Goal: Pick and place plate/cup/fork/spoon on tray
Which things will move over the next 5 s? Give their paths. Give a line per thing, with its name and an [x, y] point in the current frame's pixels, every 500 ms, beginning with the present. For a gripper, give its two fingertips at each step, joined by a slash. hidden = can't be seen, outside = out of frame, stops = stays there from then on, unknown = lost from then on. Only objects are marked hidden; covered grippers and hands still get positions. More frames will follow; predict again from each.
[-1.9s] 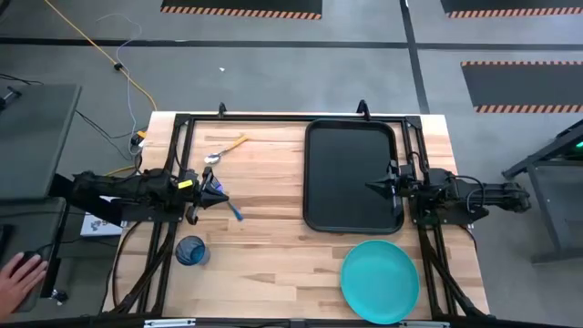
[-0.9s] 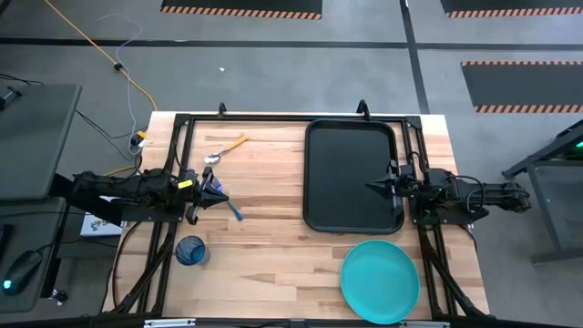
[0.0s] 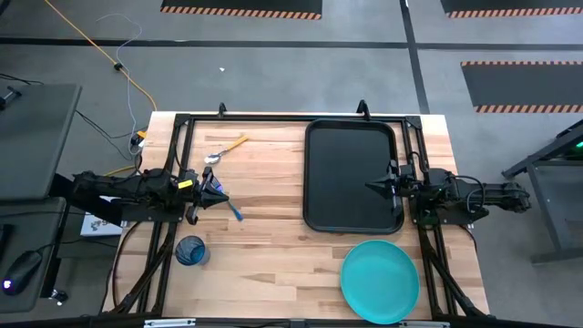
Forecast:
robot's left gripper: [228, 199]/[228, 200] [228, 199]/[228, 200] [228, 199]/[228, 200] [228, 199]/[228, 200] [228, 199]/[228, 200] [228, 199]/[228, 200] [228, 199]/[228, 199] [228, 199]/[228, 200] [224, 189]/[224, 189] [226, 190]/[224, 199] [201, 225]/[196, 238]

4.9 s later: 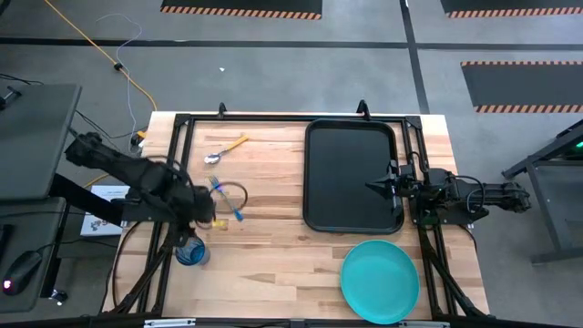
translucent blue cup: [191, 251] [191, 251] [191, 252] [208, 237] [250, 199] [292, 161] [319, 137] stops
robot's left gripper: [201, 223]/[196, 237] [197, 230]/[193, 244] [197, 233]/[194, 246] [220, 228]/[220, 229] [305, 149]/[305, 149] [310, 123]/[310, 123] [312, 127]/[313, 128] [316, 119]/[321, 125] [316, 101]/[323, 108] [305, 140]/[308, 149] [271, 152]/[271, 164]
robot's right gripper: [367, 185]/[367, 185] [367, 185]/[367, 185] [367, 185]/[367, 185] [367, 185]/[367, 185] [367, 185]/[367, 185] [367, 185]/[367, 185] [367, 185]/[367, 185] [367, 185]/[367, 185] [367, 185]/[367, 185] [367, 185]/[367, 185] [381, 157]/[381, 157]

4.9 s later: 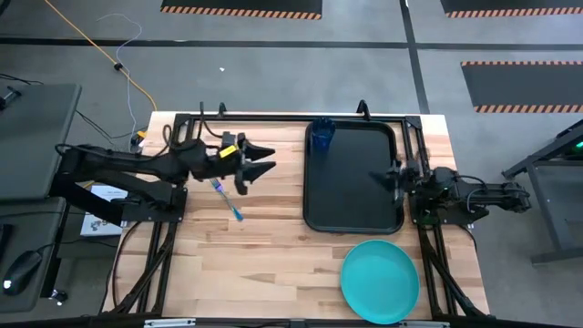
turquoise plate: [380, 282] [380, 282] [380, 282] [380, 282] [380, 282] [370, 248] [361, 215] [352, 182] stops
robot's right gripper: [372, 171]/[372, 171] [396, 137]/[396, 137] [382, 210]/[388, 205] [396, 250]/[403, 243] [395, 257]/[401, 251] [394, 266]/[394, 266] [366, 223]/[366, 223] [380, 195]/[380, 195] [378, 196]/[378, 197] [376, 193]/[383, 198] [366, 179]/[376, 184]

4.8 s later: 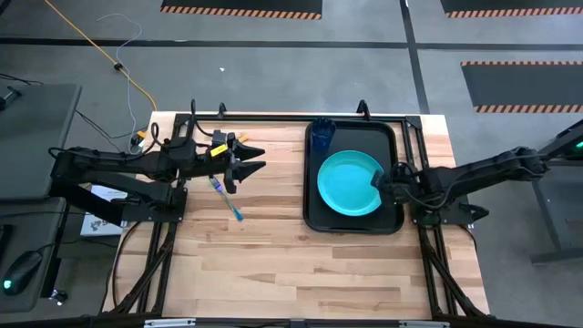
iridescent blue fork: [226, 198] [226, 198] [226, 198] hidden hidden [242, 183] [281, 180] [311, 183] [314, 181] [344, 194] [357, 205]
robot's left gripper: [265, 152]/[265, 163] [249, 148]/[256, 154] [220, 195]/[231, 193] [221, 199]/[231, 194] [222, 197]/[226, 195] [239, 181]/[239, 181] [287, 176]/[287, 176] [313, 181]/[313, 181] [317, 180]/[317, 180] [313, 166]/[317, 171] [285, 136]/[289, 143]
robot's right gripper: [376, 186]/[386, 192] [357, 175]/[366, 177] [358, 178]/[367, 180] [359, 179]/[368, 181] [358, 179]/[367, 181] [348, 181]/[355, 181] [337, 177]/[340, 175] [330, 169]/[336, 168] [331, 165]/[333, 164] [346, 161]/[347, 161] [348, 193]/[348, 193]

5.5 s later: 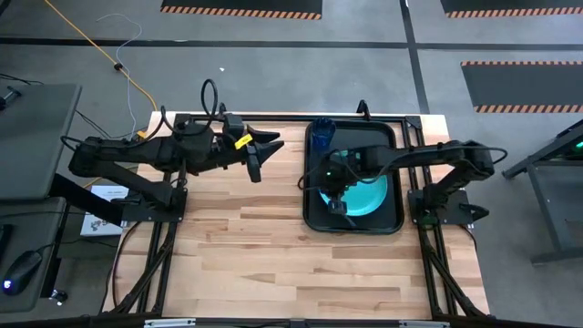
iridescent blue fork: [343, 211] [350, 211] [356, 218] [355, 221] stops
robot's left gripper: [280, 134]/[283, 141] [279, 134]/[283, 140] [279, 134]/[283, 140] [280, 132]/[283, 138] [280, 132]/[283, 139] [280, 132]/[283, 139] [247, 126]/[253, 132] [220, 128]/[228, 133] [215, 144]/[226, 150] [220, 150]/[228, 157] [229, 148]/[230, 149]
robot's right gripper: [322, 194]/[322, 194] [329, 193]/[329, 193] [338, 222]/[338, 222] [334, 224]/[334, 224] [331, 224]/[331, 223] [330, 224]/[326, 218] [327, 198]/[325, 190] [319, 176]/[321, 168] stops

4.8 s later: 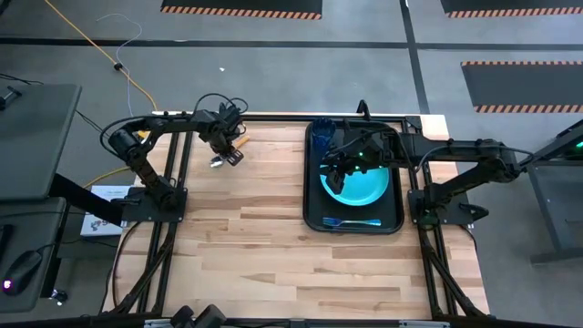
wooden-handled spoon: [230, 151] [244, 142] [273, 153] [301, 153] [302, 153] [354, 163] [357, 166] [343, 168] [334, 174] [327, 182] [320, 191]
robot's left gripper: [225, 154]/[227, 155] [240, 147]/[240, 148] [269, 161]/[270, 162] [296, 160]/[296, 160] [296, 160]/[296, 160] [291, 137]/[298, 149] [300, 147]/[304, 154] [311, 177]/[315, 174] [312, 181]/[316, 177] [313, 180]/[313, 180] [290, 189]/[290, 189]
robot's right gripper: [317, 171]/[320, 165] [317, 180]/[318, 173] [305, 151]/[308, 148] [308, 137]/[313, 135] [310, 135]/[311, 135] [356, 141]/[356, 141] [365, 168]/[366, 168] [354, 160]/[354, 160] [352, 155]/[352, 155] [351, 158]/[351, 157] [360, 174]/[364, 166]

